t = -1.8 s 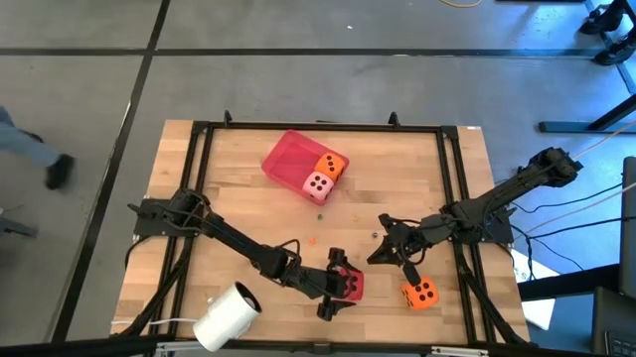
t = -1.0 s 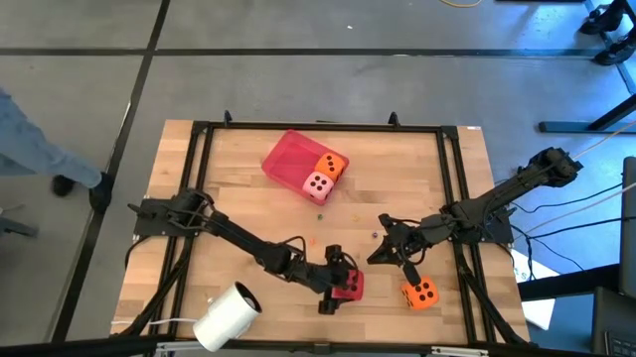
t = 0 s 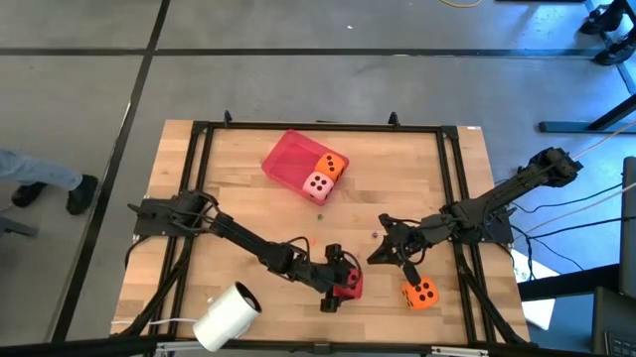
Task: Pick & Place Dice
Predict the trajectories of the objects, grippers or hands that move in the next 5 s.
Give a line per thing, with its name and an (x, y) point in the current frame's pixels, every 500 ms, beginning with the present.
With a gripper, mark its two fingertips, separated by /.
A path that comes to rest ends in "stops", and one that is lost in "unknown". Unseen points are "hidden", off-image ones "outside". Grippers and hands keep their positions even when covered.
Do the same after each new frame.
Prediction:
large red die: (347, 284) (347, 284) (347, 284) (345, 280) (334, 255) (315, 196) (301, 155) (295, 159) stops
robot's left gripper: (352, 277)/(349, 305) (351, 277)/(348, 306) (351, 277)/(348, 304) (352, 274)/(349, 301) (344, 248)/(345, 276) (305, 182)/(317, 208) (282, 138)/(299, 156) (290, 152)/(306, 167) (298, 155)/(312, 171) (297, 154)/(311, 170) (294, 150)/(309, 167)
robot's right gripper: (368, 263)/(367, 261) (368, 263)/(367, 261) (368, 263)/(367, 261) (368, 263)/(367, 261) (368, 263)/(367, 261) (368, 263)/(367, 261) (366, 259)/(365, 257) (358, 206)/(359, 204) (347, 188)/(347, 186) (338, 188)/(338, 187) (336, 190)/(336, 188)

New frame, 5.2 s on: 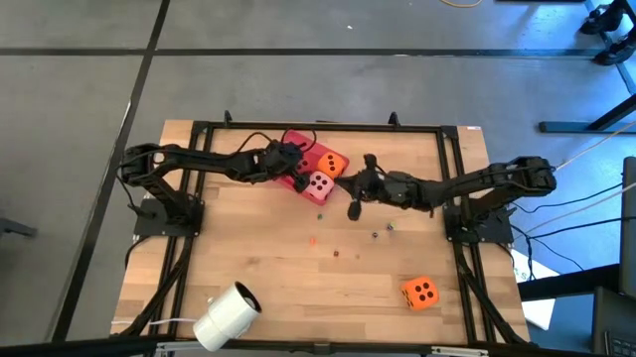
robot's right gripper: (333, 179)/(333, 179) (310, 165)/(310, 165) (310, 168)/(310, 168) (311, 166)/(311, 166) (317, 180)/(317, 180) (301, 193)/(301, 193) (301, 181)/(301, 181) (303, 182)/(303, 182) (301, 192)/(301, 192) (303, 186)/(303, 186) (303, 188)/(303, 188)

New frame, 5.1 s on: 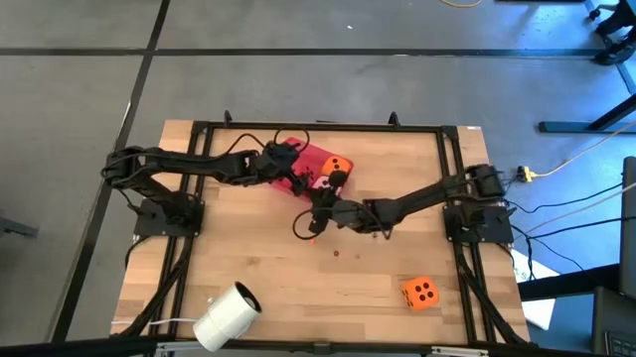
robot's left gripper: (299, 157)/(313, 175) (281, 151)/(297, 171) (290, 165)/(303, 185) (295, 161)/(304, 184) (304, 138)/(314, 160) (301, 124)/(314, 146) (285, 151)/(296, 173) (286, 122)/(300, 142) (292, 136)/(303, 157) (301, 148)/(308, 170) (305, 150)/(312, 172)
robot's right gripper: (307, 186)/(307, 186) (333, 194)/(333, 194) (328, 195)/(328, 195) (328, 195)/(328, 195) (328, 192)/(328, 192) (328, 192)/(328, 192) (328, 192)/(328, 192) (328, 194)/(328, 194) (327, 191)/(327, 191) (327, 191)/(327, 191) (341, 201)/(341, 201)

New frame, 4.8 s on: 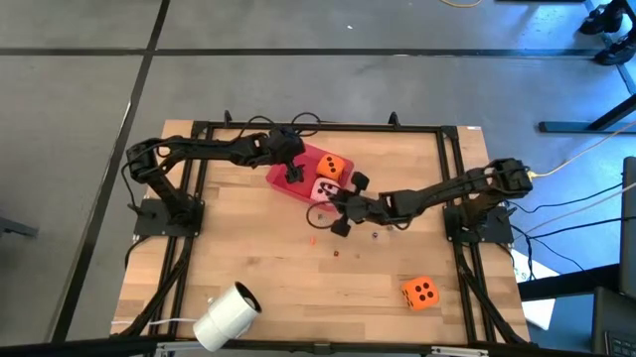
robot's left gripper: (302, 150)/(309, 172) (308, 150)/(314, 173) (306, 140)/(314, 162) (317, 142)/(324, 164) (322, 140)/(327, 163) (318, 143)/(324, 164) (322, 146)/(327, 169) (319, 135)/(326, 159) (312, 149)/(321, 177) (303, 180)/(312, 207) (301, 180)/(311, 206)
robot's right gripper: (330, 197)/(330, 197) (351, 195)/(351, 195) (356, 186)/(356, 186) (350, 182)/(350, 182) (348, 182)/(348, 182) (344, 182)/(344, 182) (342, 183)/(342, 183) (360, 198)/(360, 198) (377, 245)/(377, 240) (370, 261)/(366, 244) (372, 263)/(364, 240)

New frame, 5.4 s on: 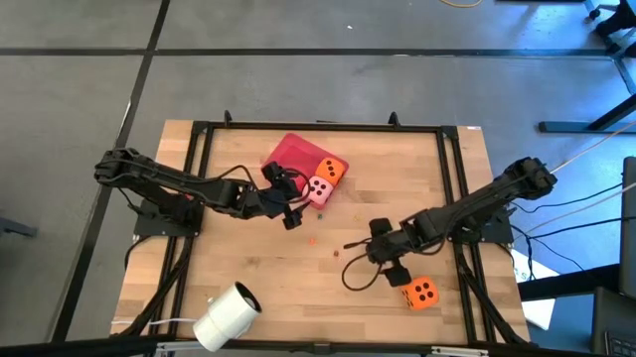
robot's right gripper: (379, 273)/(371, 249) (393, 292)/(380, 269) (389, 292)/(380, 267) (388, 293)/(381, 267) (379, 281)/(378, 254) (392, 289)/(386, 260) (410, 305)/(401, 275) (421, 312)/(414, 281) (421, 310)/(415, 280) (427, 305)/(421, 275) (426, 305)/(420, 276)

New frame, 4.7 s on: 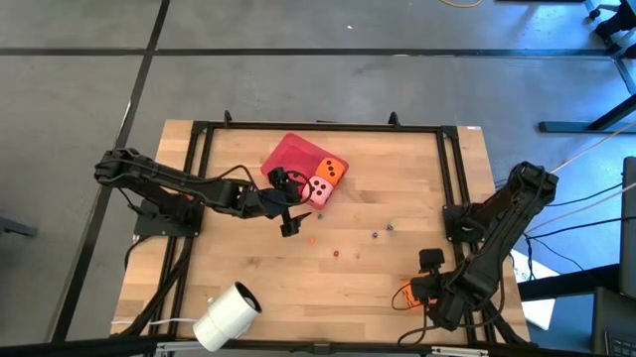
robot's right gripper: (426, 303)/(420, 273) (427, 308)/(421, 278) (425, 306)/(419, 277) (423, 307)/(419, 278) (420, 303)/(416, 274) (422, 303)/(417, 274) (422, 302)/(415, 273) (418, 302)/(415, 273) (417, 299)/(416, 276) (397, 289)/(397, 267) (394, 294)/(397, 272)

